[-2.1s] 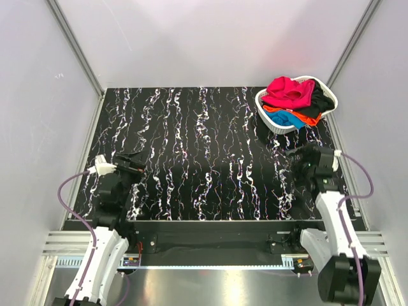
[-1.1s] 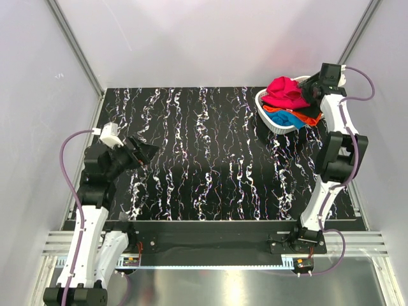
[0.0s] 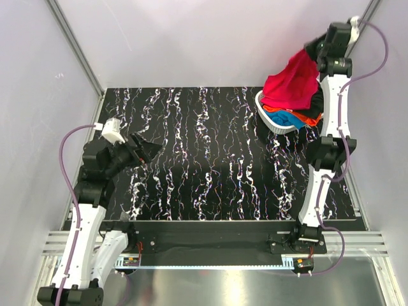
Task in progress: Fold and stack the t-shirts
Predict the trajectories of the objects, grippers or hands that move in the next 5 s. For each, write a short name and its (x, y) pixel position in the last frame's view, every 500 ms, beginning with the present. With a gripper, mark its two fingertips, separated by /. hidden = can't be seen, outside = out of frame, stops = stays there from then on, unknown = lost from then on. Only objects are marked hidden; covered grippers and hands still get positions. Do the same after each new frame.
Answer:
red t-shirt: (293, 84) (256, 81) (215, 178) (215, 187) (215, 187) (215, 187) (215, 187) (214, 187) (197, 159) (150, 121) (110, 127)
robot's left gripper: (147, 149)/(161, 145) (151, 148)/(166, 144) (150, 149)/(166, 146) (202, 167)/(216, 171) (236, 151)/(249, 157) (248, 152)/(262, 160) (250, 157)/(253, 159) (251, 154)/(251, 154) (190, 83)/(191, 83) (94, 31)/(95, 31) (29, 7)/(31, 7)
robot's right gripper: (305, 45)/(305, 45) outside (246, 131)/(249, 133) (252, 164)/(262, 168) (251, 185)/(256, 188) (250, 187)/(255, 190) (248, 188)/(253, 191) (244, 185)/(244, 185) (218, 145)/(218, 145) (157, 133)/(157, 133) (139, 137)/(139, 137)

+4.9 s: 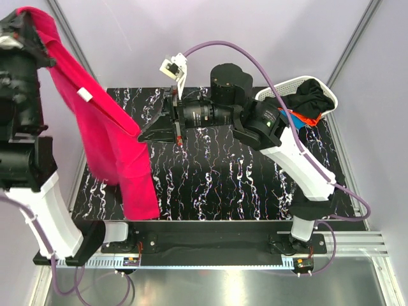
red t-shirt: (102, 121) (164, 165) (192, 158) (200, 162) (201, 162) (200, 158) stops
robot's left gripper: (23, 8)/(25, 7) (192, 93)/(192, 94) (219, 99)/(219, 99) (191, 87)/(209, 90) (157, 141)/(174, 139) (150, 159)/(164, 152) (147, 137)/(161, 130) (117, 177)/(126, 168) (119, 177)/(125, 168) (119, 178)/(125, 169) (120, 182)/(124, 173)
robot's right gripper: (138, 138)/(138, 138) (227, 145)/(227, 145) (256, 151)/(256, 151) (275, 158)/(283, 159) (242, 158)/(256, 158) (245, 178)/(258, 179) (246, 184)/(259, 187) (244, 187)/(258, 189) (248, 195)/(261, 198) stops

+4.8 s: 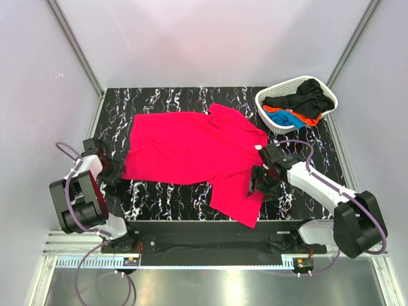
red t-shirt: (200, 156) (200, 156) (200, 156) (200, 156) (200, 154) (199, 154) (199, 154) (199, 154) (200, 149) (203, 134) (189, 109)
robot's left gripper: (119, 182)/(124, 173) (120, 181)/(124, 175) (122, 176)/(124, 172) (125, 172)/(125, 172) (125, 177)/(125, 177) (122, 172)/(122, 172) (123, 173)/(123, 173) (123, 174)/(123, 174) (124, 174)/(124, 174) (118, 126)/(118, 126) (78, 71)/(78, 71)
robot's right gripper: (248, 196)/(261, 200) (248, 196)/(261, 200) (248, 196)/(261, 200) (243, 189)/(256, 193) (237, 182)/(248, 185) (248, 181)/(261, 183) (258, 205)/(265, 208) (256, 204)/(263, 207) (259, 201)/(259, 201) (267, 113)/(267, 113) (316, 72)/(316, 72)

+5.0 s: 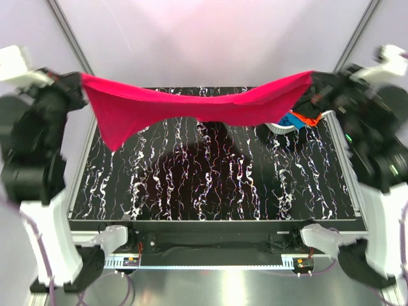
red t-shirt: (188, 107) (201, 156) (200, 173) (194, 162) (194, 162) (193, 166) stops
robot's left gripper: (77, 71)/(77, 71) (33, 93)/(33, 93) (109, 116)/(109, 116) (115, 122)/(115, 122) (115, 120)/(115, 120) (115, 130)/(115, 130) (114, 143)/(114, 143) (113, 145)/(113, 145) stops
robot's right gripper: (316, 72)/(316, 72) (371, 74)/(371, 74) (264, 71)/(264, 71) (245, 91)/(245, 91) (248, 92)/(248, 92) (249, 106)/(249, 106) (251, 120)/(251, 120) (252, 125)/(252, 125) (253, 129)/(253, 129) (254, 135)/(254, 135) (255, 143)/(255, 143)

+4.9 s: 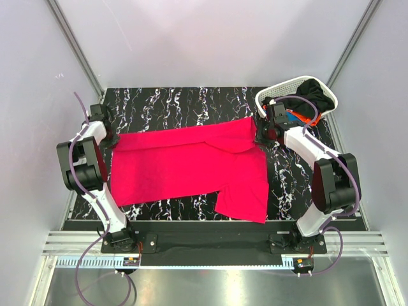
robot's left gripper: (113, 147)/(113, 147) (114, 149)/(114, 149) (113, 151)/(113, 151) (101, 154)/(112, 148) (145, 160)/(153, 155) (135, 141)/(142, 136) (131, 147)/(136, 141) (129, 147)/(135, 141) (132, 148)/(139, 141) (151, 169)/(159, 164) (152, 172)/(159, 167)
robot's right gripper: (255, 143)/(255, 143) (256, 148)/(256, 148) (256, 152)/(256, 152) (258, 158)/(262, 159) (250, 141)/(263, 143) (245, 115)/(256, 117) (250, 121)/(256, 122) (256, 122)/(257, 122) (249, 118)/(260, 118) (228, 163)/(230, 162) (230, 163)/(233, 163)

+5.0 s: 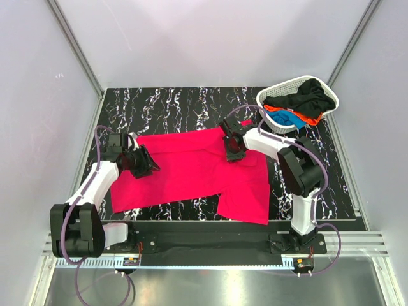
robot's left gripper: (152, 173)/(159, 168) (151, 175)/(158, 171) (151, 175)/(158, 171) (152, 176)/(159, 172) (152, 176)/(159, 172) (152, 176)/(159, 172) (152, 176)/(159, 172) (152, 175)/(159, 171) (152, 177)/(158, 174) (155, 172)/(162, 169) (200, 159)/(206, 156)
robot's right gripper: (230, 161)/(233, 161) (234, 141)/(238, 141) (232, 146)/(243, 146) (228, 152)/(231, 152) (227, 153)/(231, 155) (227, 150)/(232, 153) (229, 151)/(229, 151) (225, 147)/(225, 147) (224, 155)/(224, 155) (232, 159)/(239, 164) (255, 157)/(260, 159)

